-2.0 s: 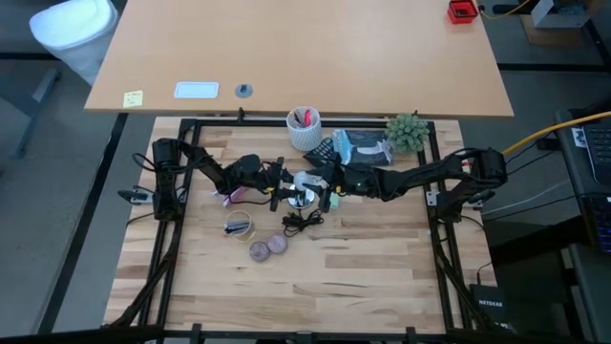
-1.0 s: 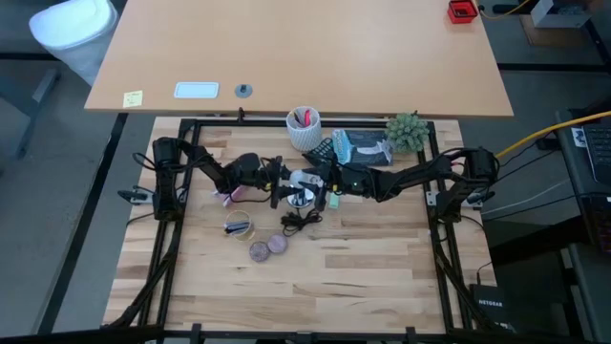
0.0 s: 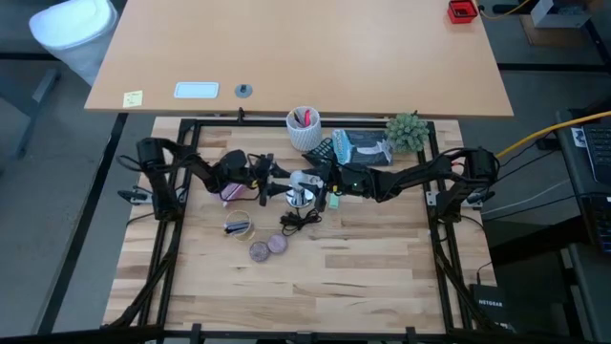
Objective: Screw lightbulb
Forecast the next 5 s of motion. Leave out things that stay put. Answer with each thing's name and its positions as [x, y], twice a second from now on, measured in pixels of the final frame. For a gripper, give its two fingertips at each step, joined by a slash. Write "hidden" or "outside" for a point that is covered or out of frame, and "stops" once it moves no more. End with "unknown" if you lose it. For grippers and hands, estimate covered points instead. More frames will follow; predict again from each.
white lightbulb: [298, 182] [298, 182] [298, 182] [298, 182] [298, 183] [297, 183] [294, 193] [278, 204] [272, 205] [274, 200] [273, 198]
robot's left gripper: [294, 178]/[293, 188] [289, 181]/[287, 190] [294, 191]/[292, 202] [294, 188]/[294, 194] [293, 187]/[294, 189] [293, 186]/[293, 186] [289, 177]/[289, 177] [289, 177]/[289, 177] [289, 176]/[289, 177] [285, 171]/[285, 171] [275, 177]/[275, 177]
robot's right gripper: [299, 186]/[303, 175] [299, 186]/[303, 175] [299, 186]/[303, 175] [299, 188]/[302, 177] [299, 191]/[301, 180] [299, 194]/[301, 184] [303, 208]/[303, 198] [304, 203]/[305, 193] [302, 202]/[304, 192] [298, 199]/[299, 189] [280, 197]/[284, 188]

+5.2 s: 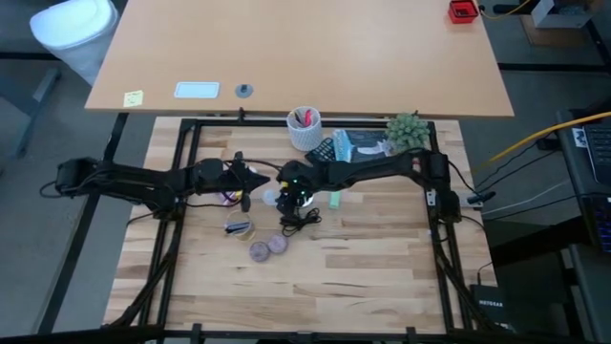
round white lamp socket: [300, 195] [300, 195] [307, 193] [315, 192] stops
bundled black power cord: [300, 221] [300, 221] [307, 219] [314, 218] stops
robot's left gripper: [269, 180]/[269, 180] [264, 182]/[264, 183] [262, 185]/[262, 185] stops
robot's right gripper: [276, 200]/[281, 191] [276, 198]/[282, 190] [286, 201]/[291, 192] [283, 194]/[288, 185] [276, 200]/[280, 191] [279, 206]/[283, 197] [277, 203]/[282, 195] [276, 205]/[279, 199] [275, 205]/[277, 200] [263, 208]/[268, 197] [266, 209]/[269, 196]

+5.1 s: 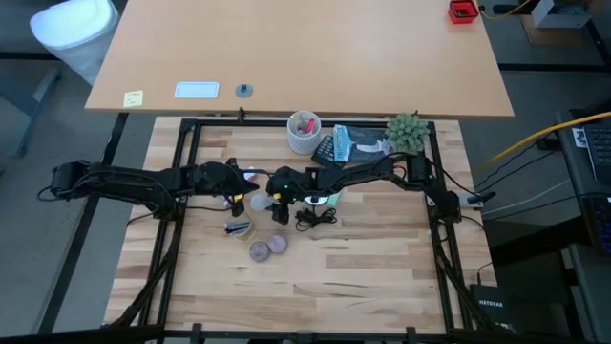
white lightbulb: [263, 202] [263, 199] [263, 197] [269, 190] [288, 175] [315, 162] [333, 165] [326, 178] [316, 178] [323, 172] [324, 170]
robot's left gripper: [258, 188]/[258, 188] [258, 188]/[258, 188] [258, 188]/[258, 188] [260, 186]/[260, 186] [261, 185]/[261, 186] [261, 185]/[261, 185] [270, 179]/[270, 179] [297, 193]/[297, 193] [310, 190]/[310, 190] stops
robot's right gripper: [266, 208]/[269, 195] [268, 204]/[272, 192] [269, 203]/[271, 196] [276, 196]/[278, 188] [299, 181]/[302, 173] [325, 169]/[328, 160] [333, 179]/[335, 170] [324, 187]/[325, 179] [314, 187]/[316, 179] [317, 177]/[318, 169] [329, 176]/[330, 168]

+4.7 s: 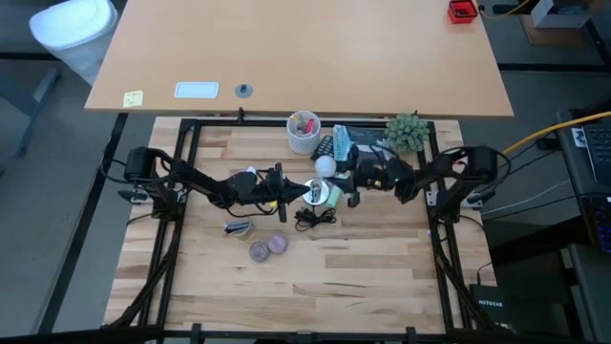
white lightbulb: [326, 169] [324, 170] [318, 179] [320, 178] [322, 177] [322, 178] stops
robot's left gripper: [310, 189]/[310, 189] [309, 184]/[309, 185] [308, 177]/[308, 177] [313, 173]/[313, 173] [317, 173]/[317, 173] [316, 175]/[316, 175] [317, 170]/[317, 170] [317, 170]/[317, 171] [317, 172]/[317, 172] [319, 173]/[319, 174] [322, 177]/[322, 177]
robot's right gripper: [326, 176]/[326, 167] [325, 178]/[326, 169] [321, 185]/[321, 177] [321, 185]/[321, 177] [316, 185]/[316, 178] stops

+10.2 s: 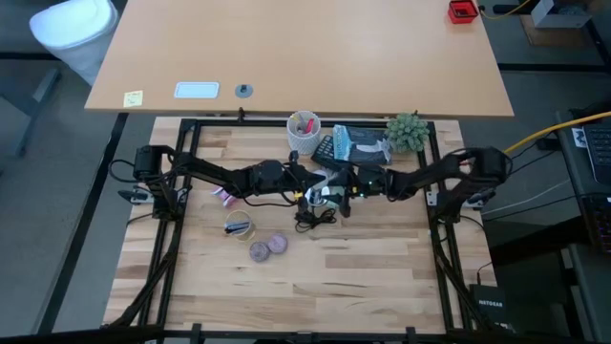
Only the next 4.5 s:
robot's right gripper: [321, 197]/[323, 186] [329, 194]/[330, 182] [330, 190]/[331, 179] [331, 172]/[332, 169] [332, 171]/[332, 169] [332, 170]/[332, 170] [329, 173]/[329, 173] stops

